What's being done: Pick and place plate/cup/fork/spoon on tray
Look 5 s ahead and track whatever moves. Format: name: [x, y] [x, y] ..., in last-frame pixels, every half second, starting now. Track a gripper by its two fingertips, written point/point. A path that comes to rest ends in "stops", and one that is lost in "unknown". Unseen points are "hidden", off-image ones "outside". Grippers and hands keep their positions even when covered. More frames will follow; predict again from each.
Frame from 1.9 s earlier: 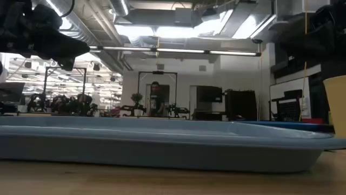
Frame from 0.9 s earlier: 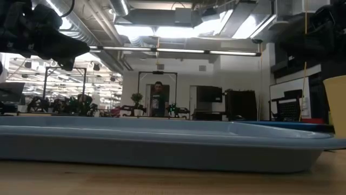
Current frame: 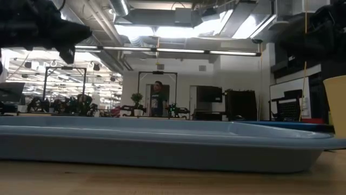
robot's right gripper: [268, 46]/[264, 47] [280, 3]/[275, 6] outside [306, 43]/[304, 46] [318, 70]/[316, 72] [315, 64]/[311, 67] [313, 70]/[308, 72] [314, 73]/[309, 75] [314, 73]/[305, 77] [308, 81]/[299, 82] [306, 91]/[298, 91]

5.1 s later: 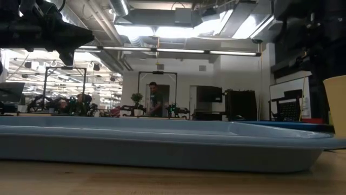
yellow cup: [344, 110] [343, 110] [311, 76] [236, 54] [218, 79] [212, 96] [207, 105] [203, 105] [203, 105] [203, 105] [193, 104]
robot's right gripper: [303, 92]/[296, 93] [301, 102]/[298, 102] [277, 72]/[277, 72] [213, 52]/[213, 52] [196, 82]/[196, 82] [197, 88]/[196, 88] [197, 88]/[194, 87] [194, 75]/[192, 74] [229, 58]/[228, 59] [218, 95]/[217, 94] [201, 107]/[201, 106]

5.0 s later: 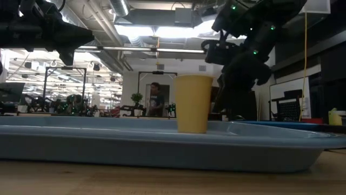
yellow cup: [193, 104] [172, 104] [147, 103] [120, 101] [101, 101] [93, 100] [87, 100] [87, 100] stops
robot's right gripper: [201, 107]/[201, 106] [180, 94]/[180, 93] [174, 94]/[174, 94] [146, 95]/[147, 94] [115, 97]/[116, 96] [116, 99]/[118, 99] [116, 99]/[116, 99] [108, 92]/[107, 92] [97, 85]/[96, 85] [97, 80]/[97, 79] [133, 105]/[133, 105]

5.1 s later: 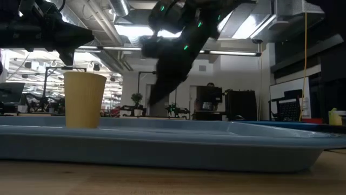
blue plate: [282, 128] [282, 128] [282, 128] [282, 128] [282, 128] [275, 125] [262, 118] [229, 81] [201, 78] [169, 72] [142, 81]
robot's right gripper: [145, 98]/[145, 98] [234, 90]/[233, 89] [253, 103]/[254, 101] [251, 107]/[252, 105] [249, 113]/[250, 109] [247, 115]/[248, 112] [238, 100]/[238, 100] [230, 59]/[230, 59] [234, 67]/[234, 67] [226, 70]/[226, 70] [200, 88]/[199, 87]

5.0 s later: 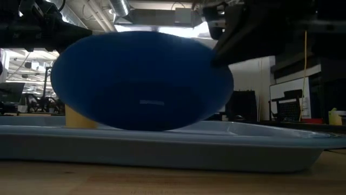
yellow cup: [84, 101] [84, 101] [84, 101] [83, 101] [82, 101] [82, 101] [82, 101] [80, 101] [75, 101] [73, 101] [72, 101]
blue plate: [142, 81] [129, 75] [120, 81] [113, 115] [103, 125] stops
robot's right gripper: [200, 88]/[199, 87] [189, 82]/[188, 82] [185, 90]/[184, 90] [180, 101]/[172, 95] [174, 83]/[167, 77] [147, 53]/[147, 51] [110, 67]/[112, 66] [102, 81]/[105, 80] [94, 85]/[96, 84] [91, 80]/[94, 79] [116, 93]/[118, 91]

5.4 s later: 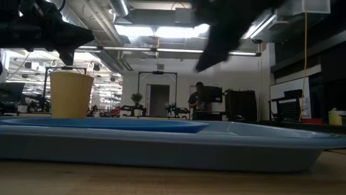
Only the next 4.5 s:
fork with orange handle: hidden hidden hidden hidden hidden hidden hidden hidden [275, 69] [250, 98]
robot's right gripper: [184, 73]/[184, 73] [272, 58]/[272, 59] [343, 67]/[343, 67] outside outside outside outside outside [275, 76]/[276, 76] [215, 104]/[216, 104]

